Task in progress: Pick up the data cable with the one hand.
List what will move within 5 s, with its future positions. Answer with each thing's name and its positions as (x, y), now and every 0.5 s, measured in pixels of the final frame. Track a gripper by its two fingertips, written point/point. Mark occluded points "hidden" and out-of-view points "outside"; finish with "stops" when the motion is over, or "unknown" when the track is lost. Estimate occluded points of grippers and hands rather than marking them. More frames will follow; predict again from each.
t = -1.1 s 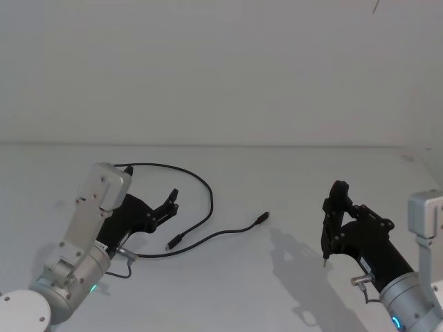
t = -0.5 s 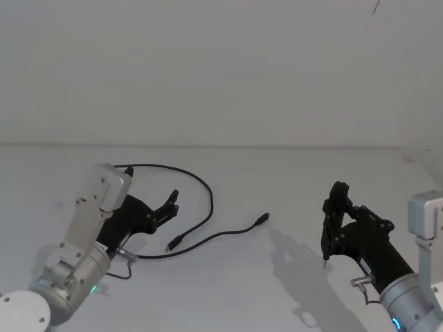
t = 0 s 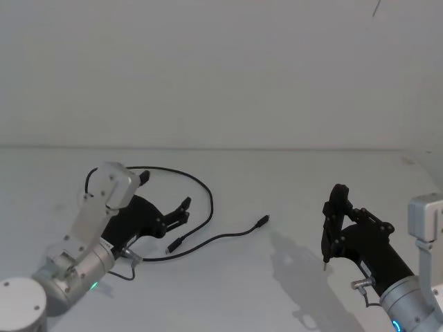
black data cable: (170, 211) (170, 211) (170, 211) (170, 211) (170, 211) (170, 211) (170, 212) (170, 212) (176, 211) (181, 212) (182, 213)
black test pen: (332, 223) (332, 223) (332, 223) (332, 223) (332, 223) (332, 223) (332, 223) (332, 223) (332, 223) (330, 219) (324, 205)
left gripper: (147, 172)/(189, 199) (167, 192)/(202, 220) (187, 211)/(215, 241) (196, 217)/(222, 246) (208, 224)/(233, 256) (209, 227)/(227, 250) (210, 231)/(221, 244) (211, 234)/(215, 239) (213, 226)/(215, 232) (213, 223)/(214, 230) (209, 229)/(210, 236)
right gripper: (337, 186)/(345, 187) (337, 186)/(345, 187) (337, 186)/(345, 187) (337, 186)/(345, 187) (337, 186)/(345, 187) (337, 186)/(345, 187) (337, 186)/(345, 187) (337, 186)/(345, 187) (337, 185)/(345, 186) (336, 180)/(345, 181) (333, 166)/(342, 168)

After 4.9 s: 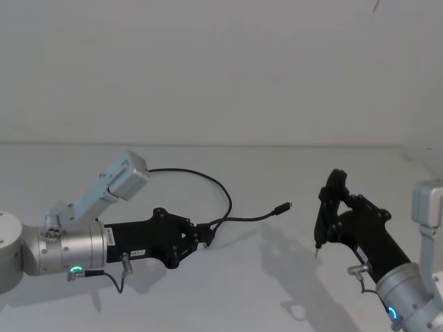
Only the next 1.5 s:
black test pen: (327, 211) (312, 183) (308, 172) (309, 166)
right gripper: (335, 172)/(343, 174) (326, 142)/(334, 144) (325, 132)/(333, 134) (325, 127)/(333, 129)

